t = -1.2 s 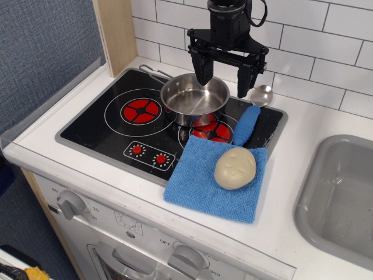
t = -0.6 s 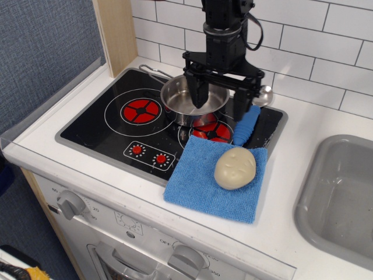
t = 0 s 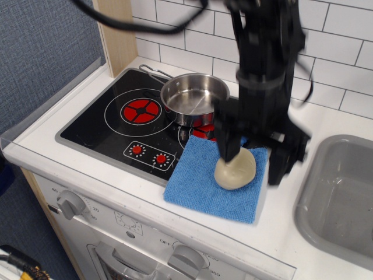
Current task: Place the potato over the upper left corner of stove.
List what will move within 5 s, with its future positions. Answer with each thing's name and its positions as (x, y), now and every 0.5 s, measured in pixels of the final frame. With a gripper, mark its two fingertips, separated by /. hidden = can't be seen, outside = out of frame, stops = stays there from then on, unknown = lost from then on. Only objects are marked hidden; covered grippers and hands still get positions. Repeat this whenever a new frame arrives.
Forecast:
beige potato: (235, 168) (235, 168) (235, 168) (233, 169) (242, 177) (222, 122) (164, 72) (126, 69) (108, 75) (122, 82) (124, 82)
black robot gripper: (228, 160)/(274, 184) (226, 158)/(271, 182) (225, 156)/(268, 180) (209, 162)/(252, 185) (219, 177)/(256, 202) (199, 124)/(241, 143) (145, 81)/(182, 91) (108, 78)/(142, 87) (91, 83)/(125, 90) (106, 89)/(139, 96) (105, 90)/(139, 98)

